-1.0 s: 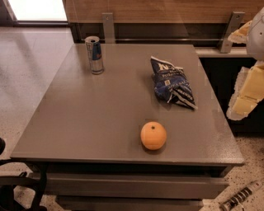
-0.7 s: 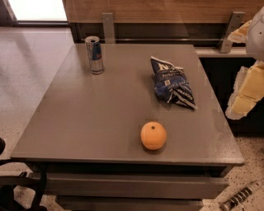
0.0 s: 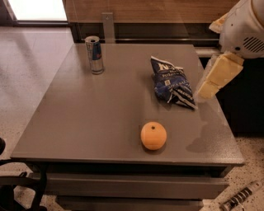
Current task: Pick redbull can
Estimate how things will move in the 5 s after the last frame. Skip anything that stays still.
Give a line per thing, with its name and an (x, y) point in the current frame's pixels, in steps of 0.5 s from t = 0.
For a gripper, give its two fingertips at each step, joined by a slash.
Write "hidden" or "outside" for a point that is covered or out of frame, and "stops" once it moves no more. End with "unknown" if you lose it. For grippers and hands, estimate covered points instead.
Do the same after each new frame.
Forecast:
robot gripper: (199, 98)/(211, 27) (173, 88)/(196, 25) (149, 80)/(179, 25) (137, 78)/(167, 26) (126, 76)/(155, 27) (114, 71)/(143, 26) (101, 63)/(129, 22) (86, 63)/(115, 27) (78, 65)/(108, 34) (82, 65)/(108, 41) (86, 62)/(100, 49)

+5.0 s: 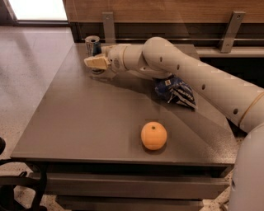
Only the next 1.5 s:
robot gripper: (86, 62)/(100, 49) (88, 59)/(96, 51) stops

